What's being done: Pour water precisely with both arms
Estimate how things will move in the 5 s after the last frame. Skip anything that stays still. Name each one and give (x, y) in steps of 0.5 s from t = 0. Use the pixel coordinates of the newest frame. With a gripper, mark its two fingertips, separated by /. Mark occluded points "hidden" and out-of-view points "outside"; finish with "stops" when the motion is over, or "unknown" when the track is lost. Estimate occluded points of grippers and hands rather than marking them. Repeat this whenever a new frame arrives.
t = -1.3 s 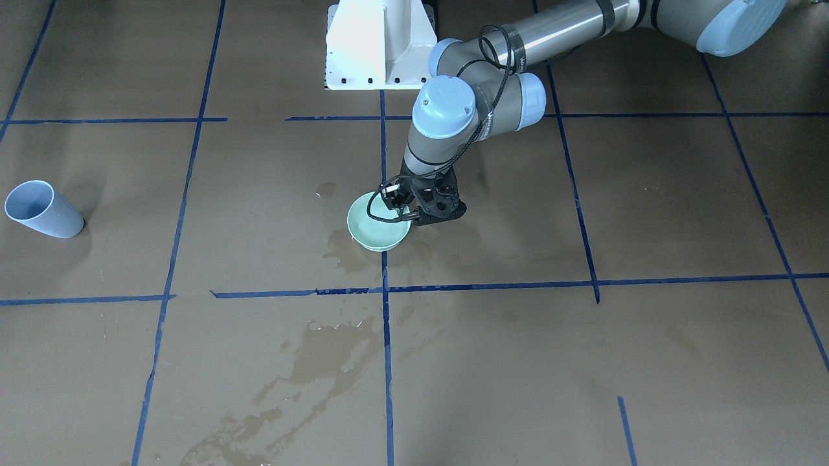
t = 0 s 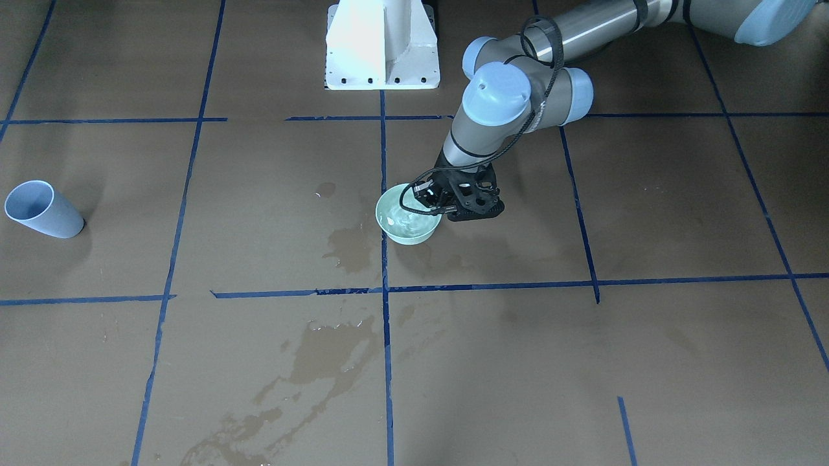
pale green bowl: (408, 215) (443, 207) (481, 200) (527, 193) (571, 187) (607, 185) (637, 186) (662, 185) (672, 183) stops
robot's left gripper: (433, 214)/(431, 214) (465, 207)/(464, 207) (501, 202)/(500, 202) (548, 197)/(547, 196) (589, 192)/(588, 192) (637, 189)/(636, 188) (671, 190)/(669, 189) (683, 192)/(682, 191) (693, 189)/(692, 189) (697, 189)/(694, 189) (708, 191)/(691, 188)

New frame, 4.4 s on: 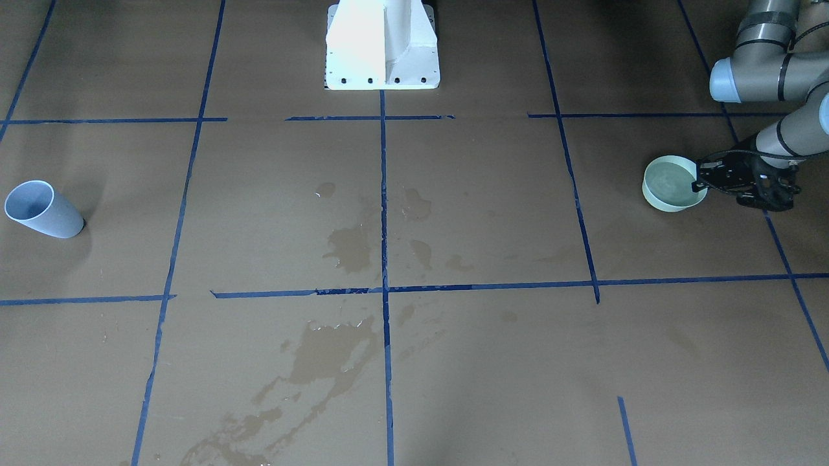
robot's left gripper: (696, 189)/(694, 189) (703, 190)/(691, 188) (738, 192)/(704, 187) (813, 181)/(771, 177) outside outside outside outside outside stops

